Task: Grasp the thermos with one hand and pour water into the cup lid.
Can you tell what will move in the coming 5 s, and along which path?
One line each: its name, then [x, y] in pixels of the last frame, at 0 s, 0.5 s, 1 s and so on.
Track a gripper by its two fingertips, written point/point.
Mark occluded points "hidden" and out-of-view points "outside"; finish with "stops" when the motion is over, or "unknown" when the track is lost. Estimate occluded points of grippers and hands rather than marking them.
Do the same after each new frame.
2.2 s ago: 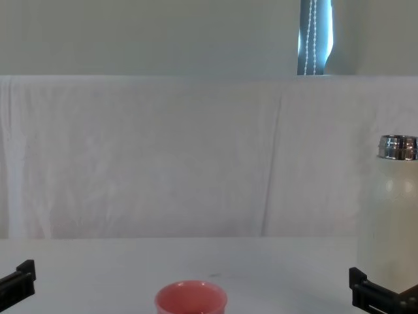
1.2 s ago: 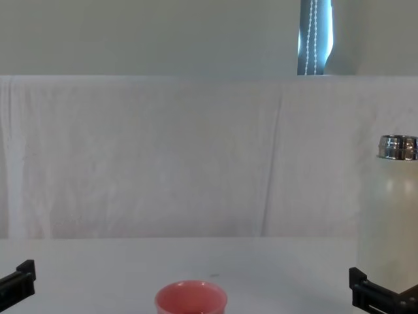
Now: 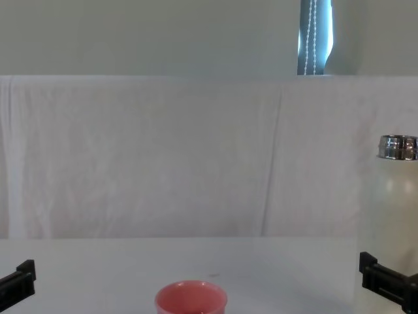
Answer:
cream thermos with steel neck: [392, 237] [392, 237] [392, 237] [392, 237] [392, 237] [392, 237] [392, 237] [392, 237] [388, 221] [377, 198] [362, 181]
robot's right gripper: [363, 248]/outside [366, 236]/outside [369, 230]/outside [371, 227]/outside [366, 219]/outside [362, 221]/outside [358, 224]/[416, 224] [360, 224]/[415, 224] [361, 208]/[417, 207] [339, 182]/[396, 166] [328, 179]/[383, 152]

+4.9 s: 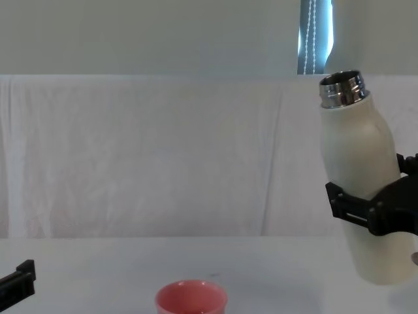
cream thermos with steel neck: [365, 183] [352, 172] [327, 186] [309, 205] [296, 222] [295, 230] [296, 237] [297, 244] [297, 248] [296, 249] [295, 245]
robot's right gripper: [328, 179]/[384, 154] [313, 178]/[366, 140] [292, 197]/[340, 149] [276, 227]/[314, 171] [268, 251]/[295, 191] [272, 261]/[293, 199] [272, 267]/[294, 205] [273, 275]/[290, 211] [273, 282]/[286, 217] [274, 281]/[285, 216] [274, 278]/[283, 213]

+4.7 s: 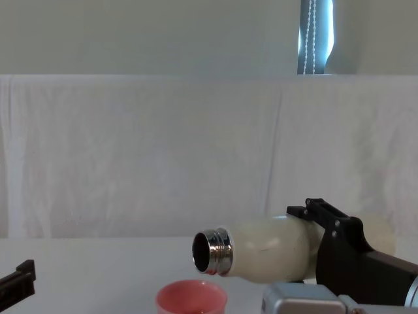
cream thermos with steel neck: [296, 248] [295, 243] [296, 237] [297, 233] [295, 231] [295, 228] [295, 225] [296, 222] [296, 220] [297, 219] [298, 217]
robot's right gripper: [275, 280]/[284, 215] [274, 275]/[283, 211] [278, 269]/[285, 205] [277, 266]/[284, 202] [275, 264]/[281, 200] [276, 261]/[281, 197] [276, 258]/[282, 194] [276, 255]/[281, 192] [277, 255]/[282, 192] [279, 254]/[283, 191] [280, 252]/[284, 189]

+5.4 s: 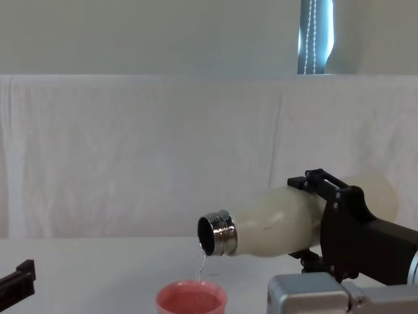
cream thermos with steel neck: [300, 216] [305, 211] [313, 207] [332, 206] [365, 213] [375, 220] [383, 227] [379, 231] [377, 234] stops
robot's right gripper: [281, 250]/[286, 188] [273, 240]/[295, 177] [274, 225]/[309, 169] [292, 210]/[340, 173] [332, 195]/[386, 188] [347, 197]/[401, 195] [352, 211]/[406, 210] [348, 217]/[402, 214] [345, 223]/[398, 219] stops

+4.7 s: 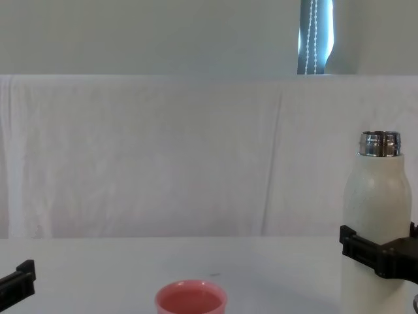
robot's right gripper: [345, 222]/[398, 218] [345, 223]/[399, 219] [345, 222]/[399, 219] [344, 222]/[400, 218] [346, 224]/[402, 220] [343, 231]/[399, 227] [345, 238]/[402, 233] [354, 243]/[412, 239] [364, 248]/outside [379, 253]/outside [383, 264]/outside

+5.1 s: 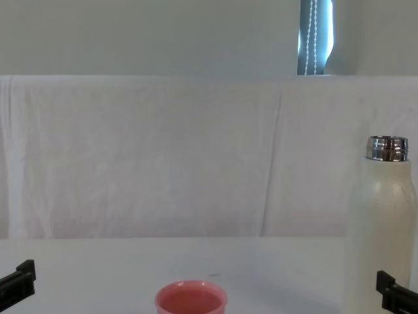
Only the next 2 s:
robot's right gripper: [380, 267]/outside [359, 272]/outside [346, 277]/[409, 268] stops

